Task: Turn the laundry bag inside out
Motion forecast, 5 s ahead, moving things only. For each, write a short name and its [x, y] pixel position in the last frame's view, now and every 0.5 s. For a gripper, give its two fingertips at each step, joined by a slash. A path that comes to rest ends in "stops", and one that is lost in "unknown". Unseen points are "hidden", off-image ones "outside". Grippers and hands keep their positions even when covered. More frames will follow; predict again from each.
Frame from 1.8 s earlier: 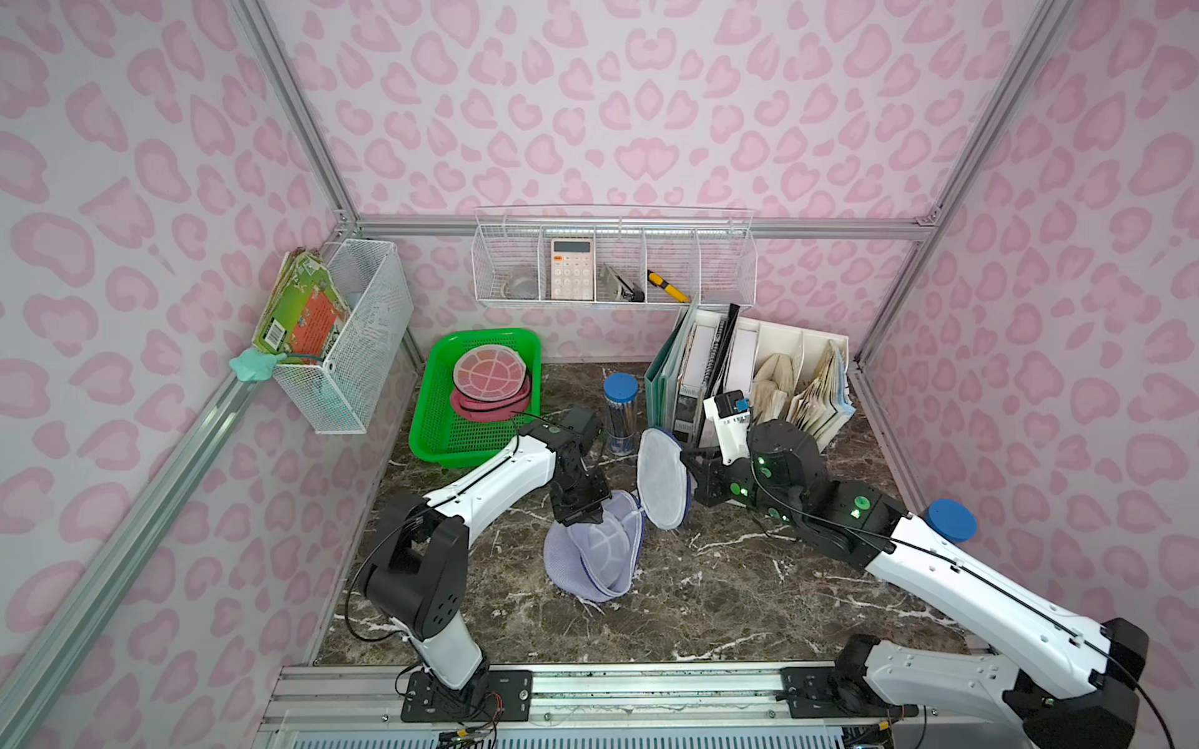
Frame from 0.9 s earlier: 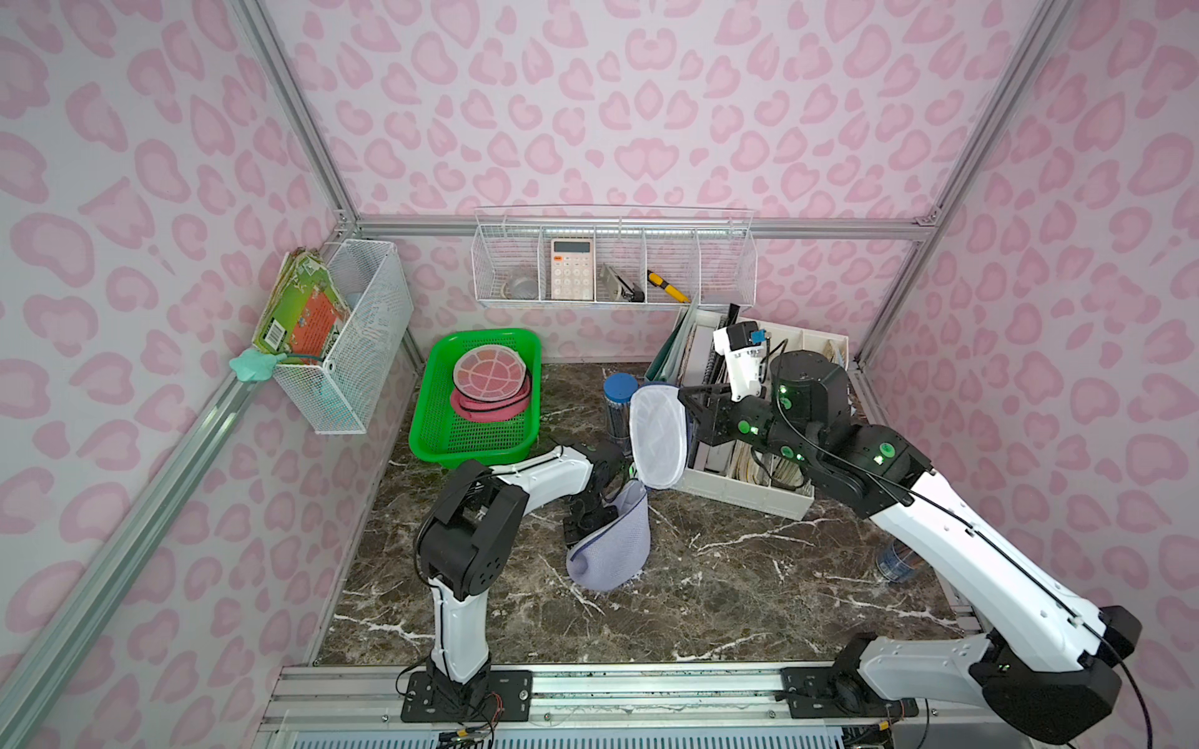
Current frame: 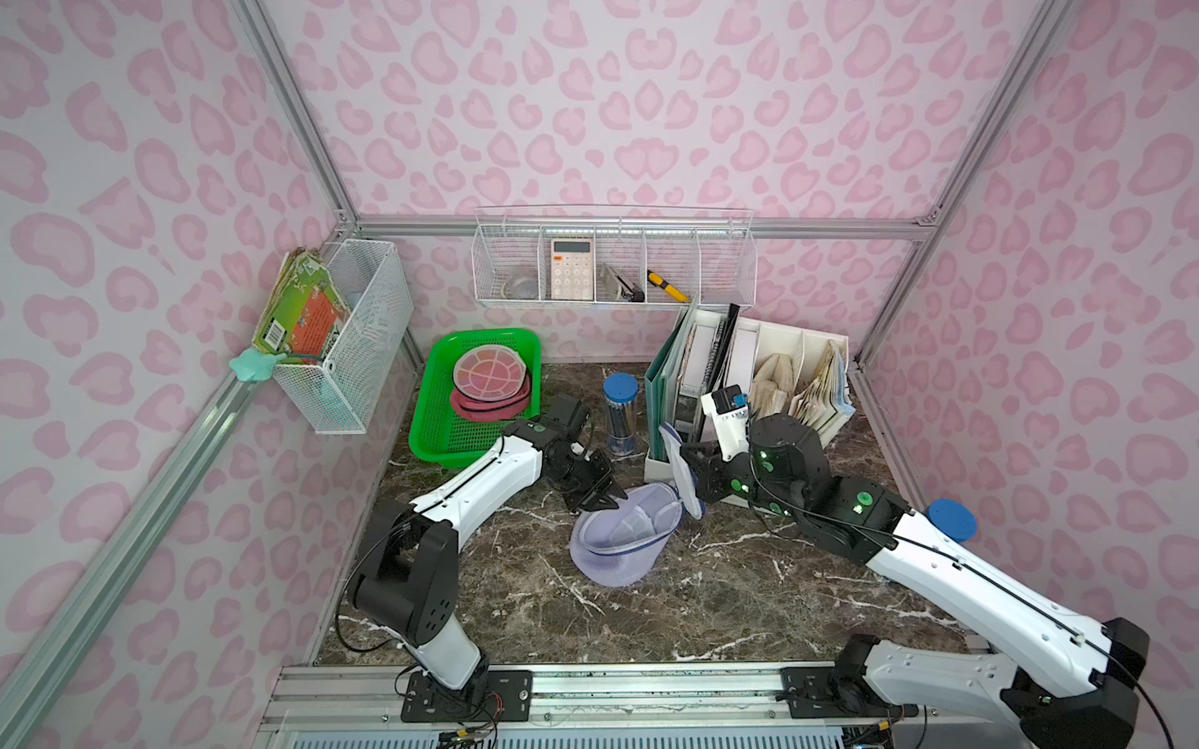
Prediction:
purple mesh laundry bag: [631, 521] [631, 522] [631, 522] [631, 522] [628, 522] [622, 524] [636, 528] [644, 507] [641, 498] stops
robot's left gripper: [618, 505]/[627, 496] [640, 488]/[648, 472] [645, 496]/[651, 480] [647, 496]/[653, 480] [653, 491]/[653, 490] [650, 481]/[651, 480] [649, 462]/[650, 461] [650, 453]/[651, 452] stops
robot's right gripper: [680, 451]/[681, 450] [673, 458]/[674, 458] [673, 460]/[674, 459] [669, 464]/[670, 464] [668, 466]/[669, 466] [608, 519]/[610, 517] [658, 493]/[674, 485] [666, 502]/[680, 497] [643, 515]/[655, 510] [675, 491]/[691, 489] [621, 521]/[634, 516]

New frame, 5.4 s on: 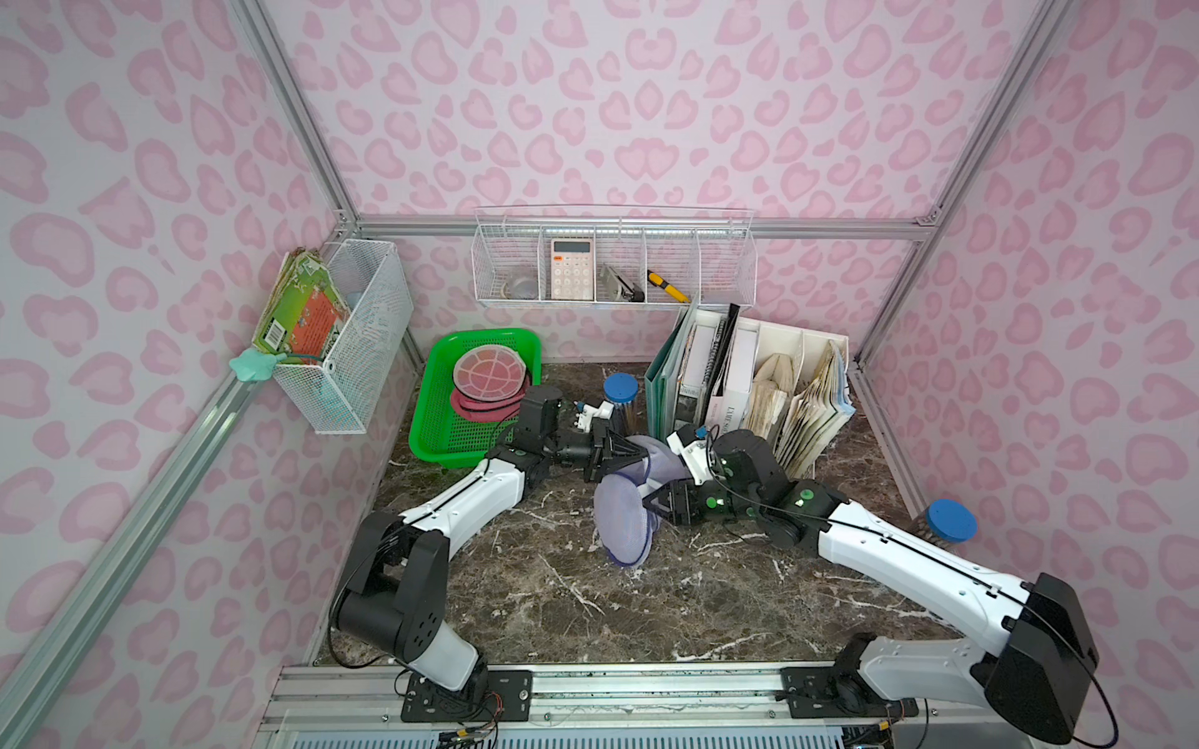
purple mesh laundry bag: [637, 498] [639, 498] [633, 498] [631, 498] [629, 501] [626, 503] [623, 506] [621, 509] [621, 522] [622, 539] [622, 549]
robot's left gripper: [647, 455]/[647, 454] [647, 460]/[647, 459] [647, 460]/[647, 459] [646, 464]/[646, 463] [638, 461]/[639, 460] [615, 456]/[616, 454] [581, 467]/[590, 443] [577, 504]/[591, 483] [603, 513]/[616, 501] [605, 516]/[625, 503] [622, 533]/[627, 531]
robot's right gripper: [643, 503]/[658, 500] [651, 512]/[664, 511] [635, 514]/[647, 511] [639, 517]/[642, 516] [642, 524]/[643, 523] [624, 552]/[624, 551] [620, 536]/[620, 535] [613, 530]/[614, 529] [610, 532]/[610, 531] [614, 541]/[615, 540] [616, 547]/[617, 546]

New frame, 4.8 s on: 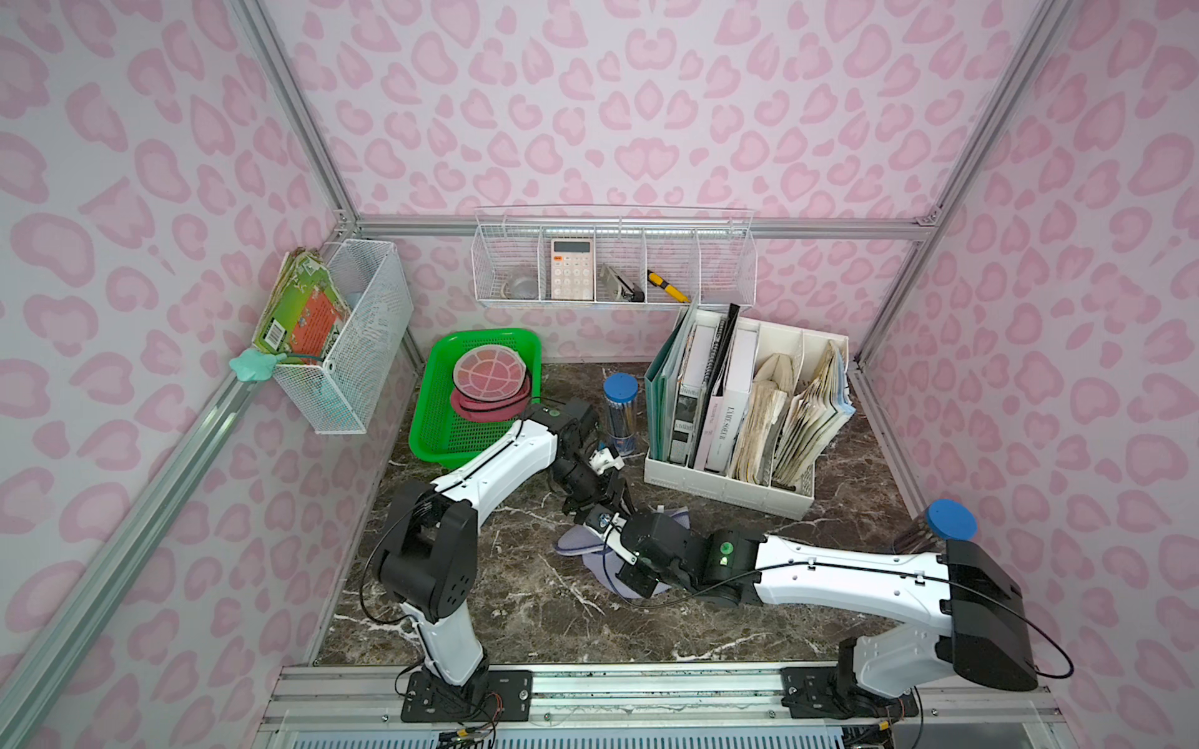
purple mesh laundry bag: [622, 549] [622, 549] [622, 550] [622, 555] [622, 561] [613, 546] [594, 533] stops
robot's left gripper: [616, 530]/[637, 522] [618, 525]/[619, 524] [598, 502]/[599, 501] [618, 526]/[637, 521] [633, 543]/[655, 543] [627, 533]/[628, 533] [575, 496]/[576, 495] [559, 494]/[573, 478] [591, 530]/[612, 522] [613, 534]/[622, 531] [589, 491]/[591, 490]
robot's right gripper: [615, 547]/[616, 546] [617, 547]/[617, 546] [619, 559]/[619, 558] [645, 576]/[646, 575] [648, 582]/[649, 581] [643, 579]/[644, 578] [621, 572]/[621, 571] [621, 553]/[622, 552] stops

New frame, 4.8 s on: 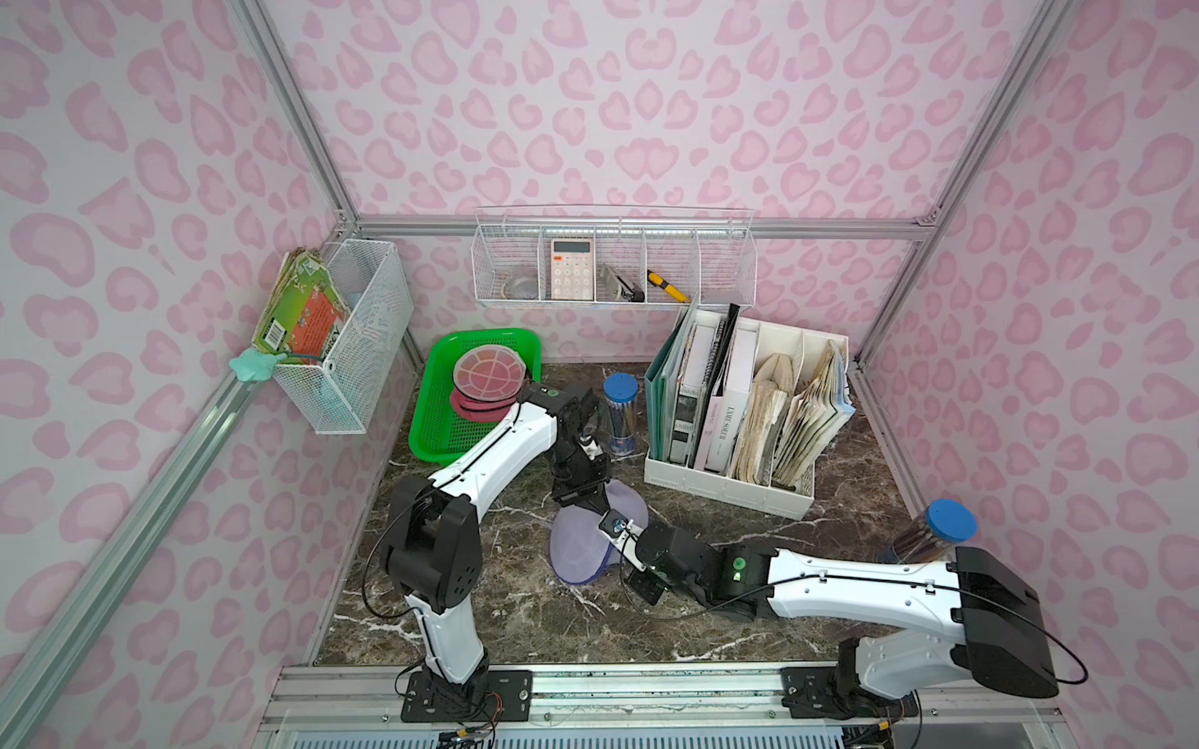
purple mesh laundry bag: [598, 534] [583, 526] [590, 525] [588, 528] [590, 534] [590, 536] [592, 539] [592, 547] [581, 555] stops
robot's left gripper: [606, 512]/[608, 511] [573, 480]/[575, 478] [574, 483]/[588, 465] [600, 517]/[621, 511] [615, 520]/[616, 520] [606, 509]/[607, 509] [610, 524]/[635, 521] [618, 538]/[618, 538] [588, 509]/[589, 509] [588, 512]/[602, 508] [603, 536]/[625, 533]
robot's right gripper: [620, 553]/[621, 552] [611, 552]/[612, 551] [622, 541]/[622, 540] [616, 542]/[616, 542] [615, 544]/[616, 543] [617, 555]/[618, 554] [619, 558]/[620, 558] [619, 563]/[620, 562] [623, 575]/[623, 574] stops

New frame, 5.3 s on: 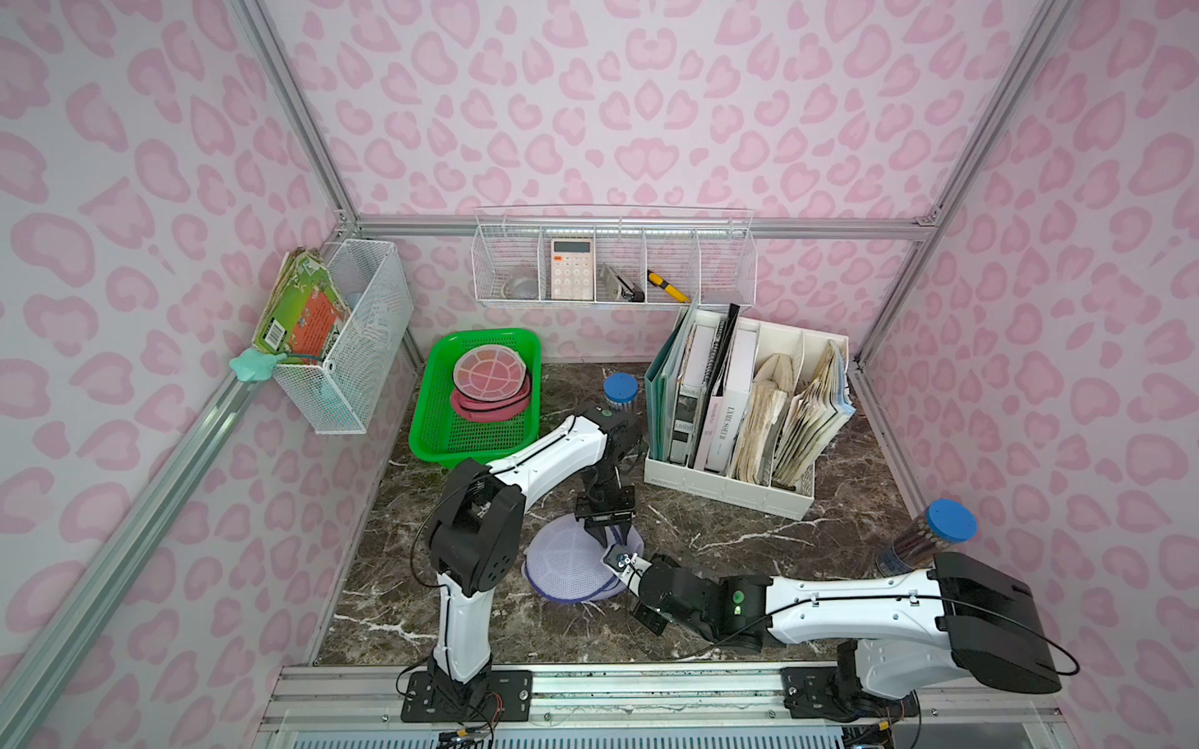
purple mesh laundry bag: [583, 556] [581, 543] [582, 529] [585, 535] stops
robot's left gripper: [608, 546]/[626, 544] [608, 525]/[610, 525] [566, 480]/[567, 478] [559, 485]/[568, 469] [588, 512]/[608, 501] [598, 532]/[624, 532] [592, 517]/[594, 517] [552, 499]/[554, 497] [562, 504]/[581, 488] [594, 526]/[621, 524] [601, 529]/[602, 529]
robot's right gripper: [626, 579]/[626, 578] [621, 572]/[622, 571] [611, 558]/[611, 557] [617, 559]/[618, 558] [619, 557]/[619, 556] [617, 559]/[617, 558] stops

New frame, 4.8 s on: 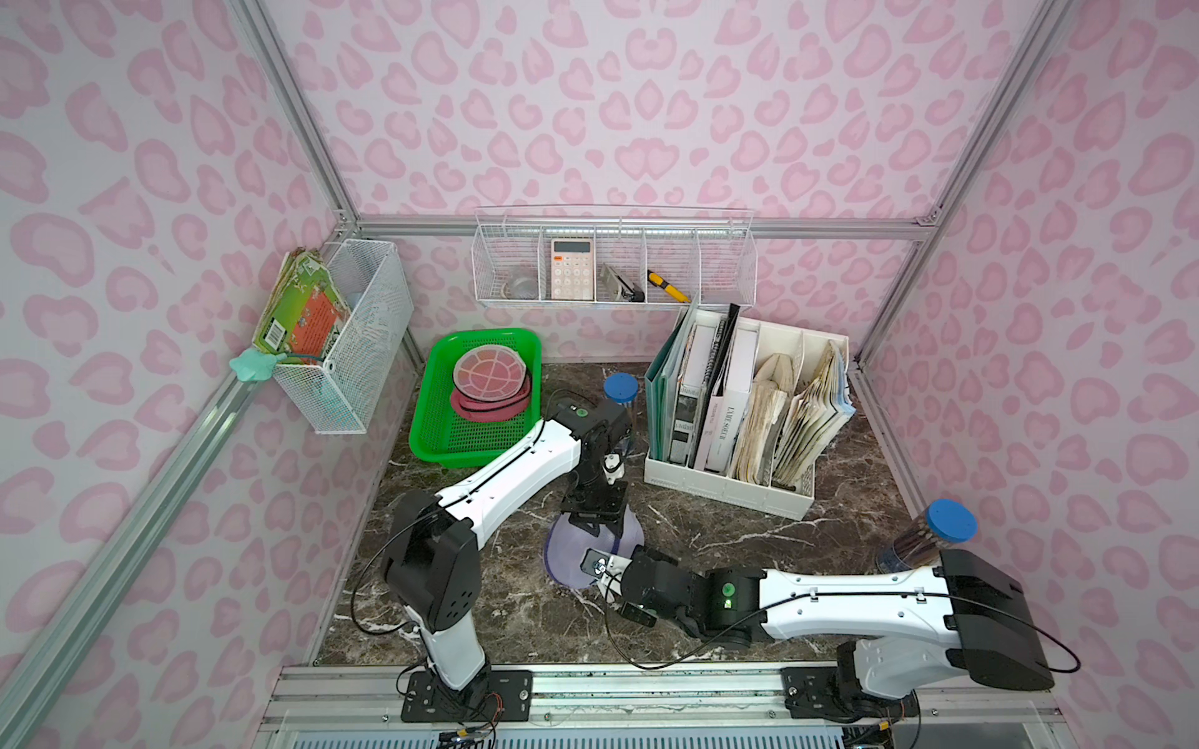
purple mesh laundry bag: [594, 545] [577, 543] [573, 534] [574, 530] [573, 527] [541, 519] [455, 513] [432, 519] stops
robot's left gripper: [600, 534]/[620, 535] [577, 508]/[579, 507] [575, 503]/[576, 502] [582, 497]/[583, 496] [582, 494]/[583, 493] [503, 462]/[544, 427] [447, 460]/[496, 425] [447, 470]/[497, 436] [447, 456]/[497, 426] [467, 424]/[491, 404] [477, 423]/[493, 399]
robot's right gripper: [614, 567]/[614, 566] [611, 571]/[611, 570] [612, 561]/[621, 546] [593, 538]/[627, 505] [606, 517]/[607, 517] [569, 506]/[570, 505] [486, 495]/[487, 493] [465, 500]/[469, 497] [494, 494]/[524, 475] [578, 489]/[616, 466] [631, 477]/[676, 457]

